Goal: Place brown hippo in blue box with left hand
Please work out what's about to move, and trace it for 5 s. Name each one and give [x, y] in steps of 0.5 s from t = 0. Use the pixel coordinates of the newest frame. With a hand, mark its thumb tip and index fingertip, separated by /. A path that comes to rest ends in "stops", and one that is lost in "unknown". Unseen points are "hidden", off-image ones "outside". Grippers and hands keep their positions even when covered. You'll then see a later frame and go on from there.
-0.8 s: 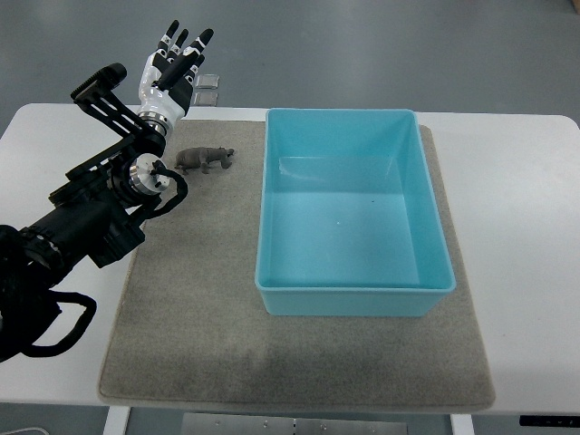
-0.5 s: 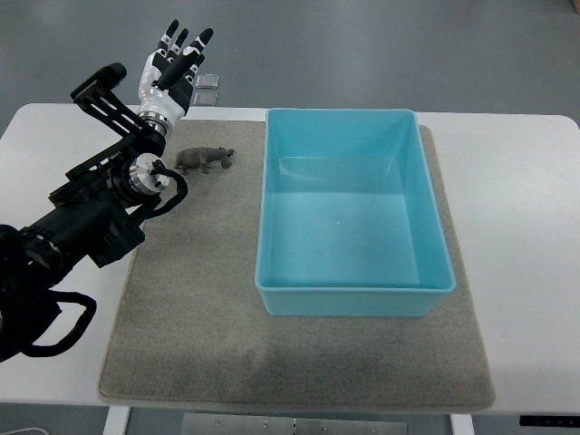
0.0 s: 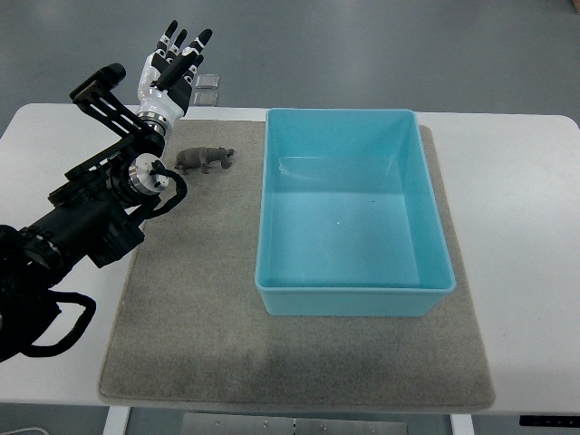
black and white robot hand: [209, 31]/[175, 22] [207, 29]/[172, 15] [214, 34]/[179, 10] [244, 70]/[222, 18] [230, 120]/[233, 52] [203, 163]/[228, 101] [199, 173]/[227, 115] [196, 178]/[225, 124] [195, 180]/[221, 136] [197, 171]/[215, 153] [199, 162]/[216, 144]

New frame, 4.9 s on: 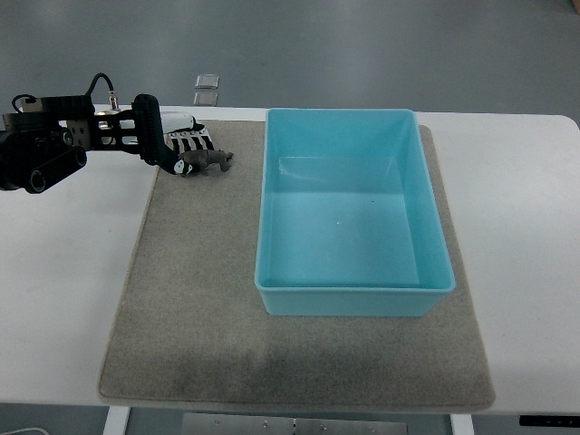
brown toy hippo: [203, 160] [220, 122] [273, 111] [330, 117] [348, 152] [351, 182] [352, 193] stops
black and white robot hand: [197, 169]/[213, 151] [210, 131]/[230, 111] [259, 121]/[282, 100] [313, 128]/[340, 106] [331, 161]/[359, 141] [329, 183]/[370, 138] [313, 153]/[347, 82] [272, 91]/[268, 21] [242, 63]/[213, 14] [222, 56]/[188, 25] [199, 47]/[165, 31]

